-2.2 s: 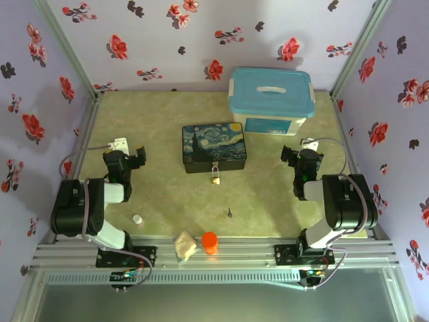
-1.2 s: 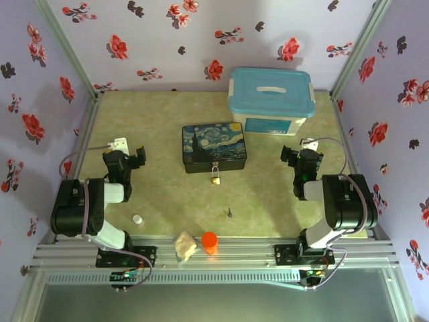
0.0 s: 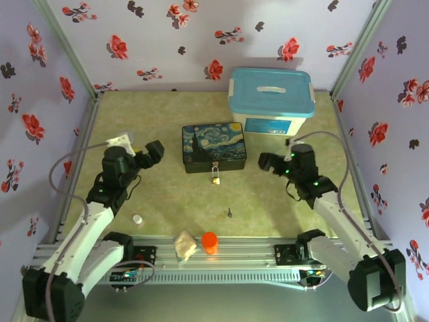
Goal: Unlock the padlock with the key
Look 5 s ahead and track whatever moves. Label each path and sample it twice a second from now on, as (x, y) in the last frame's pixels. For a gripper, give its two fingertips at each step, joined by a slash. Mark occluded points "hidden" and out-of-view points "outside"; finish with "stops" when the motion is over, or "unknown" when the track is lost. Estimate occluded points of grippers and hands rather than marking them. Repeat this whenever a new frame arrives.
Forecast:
small metal key: (230, 213) hidden hidden hidden hidden (229, 196) (223, 190) (224, 184) (226, 175) (220, 170) (218, 167)
robot's left gripper: (138, 149)/(158, 142) (177, 175)/(198, 175) (186, 182)/(207, 185) (186, 183)/(208, 185) (188, 181)/(209, 183) (202, 173)/(216, 176) (219, 175)/(225, 179) (223, 180)/(224, 181) (218, 174)/(218, 174) (216, 166)/(216, 166) (218, 163)/(218, 163)
robot's right gripper: (264, 156)/(285, 160) (235, 199)/(250, 197) (225, 216)/(234, 214) (228, 215)/(232, 214) (232, 215)/(232, 215) (228, 196)/(228, 196) (222, 191)/(222, 191) (222, 187)/(222, 187) (226, 178)/(234, 175) (222, 168)/(226, 167) (219, 168)/(220, 167)

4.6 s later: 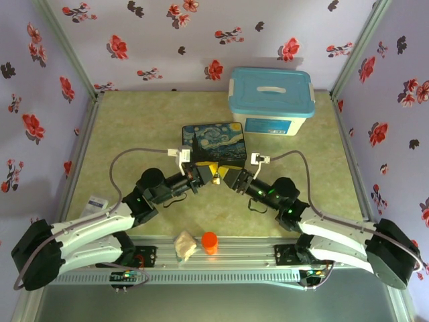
small metal key: (219, 169) (218, 167) (218, 167) (218, 168) (218, 168) (233, 175) (245, 181) (246, 183) (245, 184) (241, 186) (233, 189)
robot's left gripper: (217, 165)/(217, 165) (218, 162)/(218, 162) (218, 160)/(218, 160) (219, 160)/(219, 160) (219, 160)/(219, 160) (200, 159)/(213, 160) (204, 178)/(217, 180) (210, 178)/(219, 181) (213, 177)/(221, 180) (217, 178)/(220, 178) (218, 179)/(220, 178)
robot's right gripper: (221, 168)/(223, 167) (219, 167)/(220, 166) (219, 168)/(219, 167) (218, 168)/(219, 167) (219, 168)/(219, 168) (231, 174)/(231, 174) (245, 183)/(245, 183) (245, 184)/(245, 184) (246, 186)/(246, 186) (243, 189)/(243, 189) (236, 191)/(236, 191)

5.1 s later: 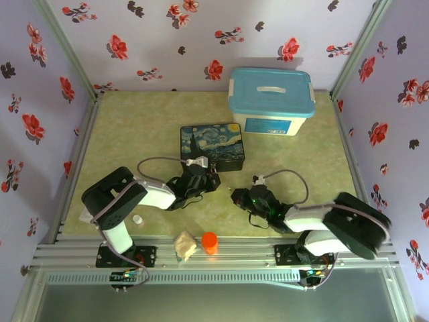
small metal key: (231, 189) (221, 186) stops
robot's left gripper: (218, 178)/(219, 178) (213, 174)/(214, 173) (214, 172)/(215, 172) (214, 172)/(215, 171) (214, 172)/(215, 171) (214, 172)/(215, 171) (214, 171)/(215, 170) (214, 171)/(215, 170) (216, 170)/(217, 169) (216, 171)/(217, 170) (216, 174)/(217, 173)
robot's right gripper: (233, 192)/(233, 192) (222, 190)/(222, 190) (220, 187)/(220, 187) (219, 184)/(219, 184) (220, 185)/(220, 185) (220, 186)/(220, 186) (218, 185)/(218, 185) (219, 185)/(219, 185) (218, 184)/(218, 184) (219, 185)/(219, 185) (219, 188)/(219, 188)

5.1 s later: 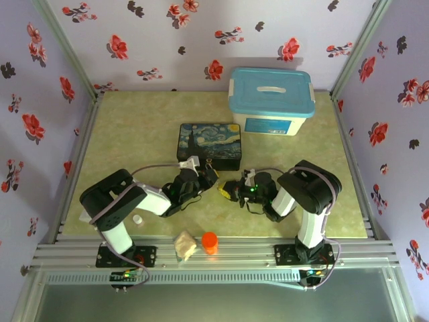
small metal key: (219, 185) (220, 184) (220, 185) (220, 186) (220, 186) (220, 186) (222, 183) (225, 182) (223, 184) (211, 181) (199, 179)
robot's left gripper: (216, 174)/(217, 173) (217, 173)/(218, 172) (218, 173)/(219, 173) (220, 174)/(221, 174) (219, 176)/(221, 176) (219, 176)/(220, 176) (220, 176)/(222, 175) (217, 182)/(218, 181) (207, 182)/(218, 178) (202, 172)/(210, 163) (199, 181)/(198, 166)
robot's right gripper: (220, 187)/(220, 187) (220, 186)/(220, 186) (219, 187)/(219, 187) (220, 188)/(220, 188) (221, 190)/(221, 190) (221, 190)/(221, 190) (225, 180)/(225, 180) (226, 182)/(226, 182) (226, 185)/(226, 185) (214, 169)/(214, 169) (197, 179)/(197, 179)

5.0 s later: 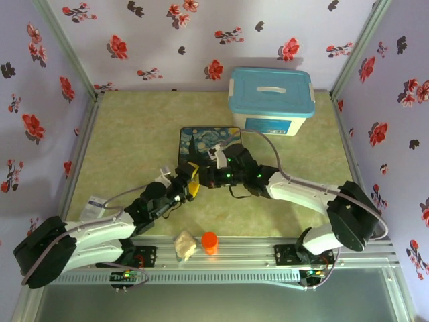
small metal key: (199, 179) (197, 181) (195, 182) (195, 184) (193, 182) hidden hidden (190, 181) (191, 181) (193, 181) (194, 176)
robot's left gripper: (199, 181)/(198, 166) (196, 178)/(193, 167) (189, 176)/(188, 171) (188, 177)/(188, 173) (189, 186)/(189, 169) (194, 183)/(191, 167) (192, 179)/(189, 170) (190, 177)/(189, 172) (189, 177)/(189, 175) (189, 177)/(189, 177) (193, 162)/(193, 162)
robot's right gripper: (197, 179)/(197, 179) (189, 182)/(189, 182) (192, 182)/(192, 182) (195, 185)/(195, 185) (196, 182)/(196, 182) (186, 183)/(186, 183) (186, 184)/(186, 184) (188, 185)/(188, 185) (191, 184)/(191, 184) (194, 186)/(194, 186) (196, 176)/(202, 176)

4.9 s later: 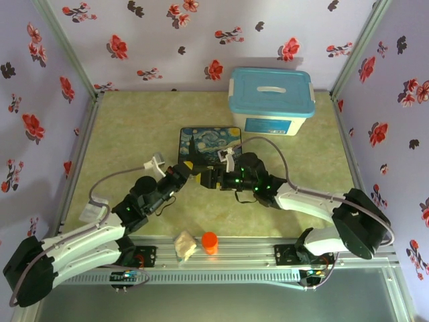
small metal key: (194, 177) (194, 171) (192, 171) (191, 170) (190, 170) (208, 177) (224, 183) (234, 189) (233, 191) (228, 190) (223, 187)
robot's left gripper: (191, 163)/(191, 163) (196, 160)/(196, 160) (195, 154)/(195, 154) (196, 155)/(196, 155) (196, 156)/(196, 155) (183, 159)/(191, 154) (196, 176)/(209, 174) (205, 181)/(218, 181) (213, 178)/(219, 178) (216, 179)/(218, 179) (216, 175)/(218, 174)
robot's right gripper: (197, 178)/(205, 179) (196, 171)/(198, 170) (194, 172)/(195, 172) (193, 171)/(194, 171) (193, 170)/(193, 170) (205, 174)/(205, 174) (230, 184)/(230, 184) (237, 191)/(237, 191) (238, 194)/(238, 194) (231, 195)/(231, 195) (224, 189)/(224, 189)

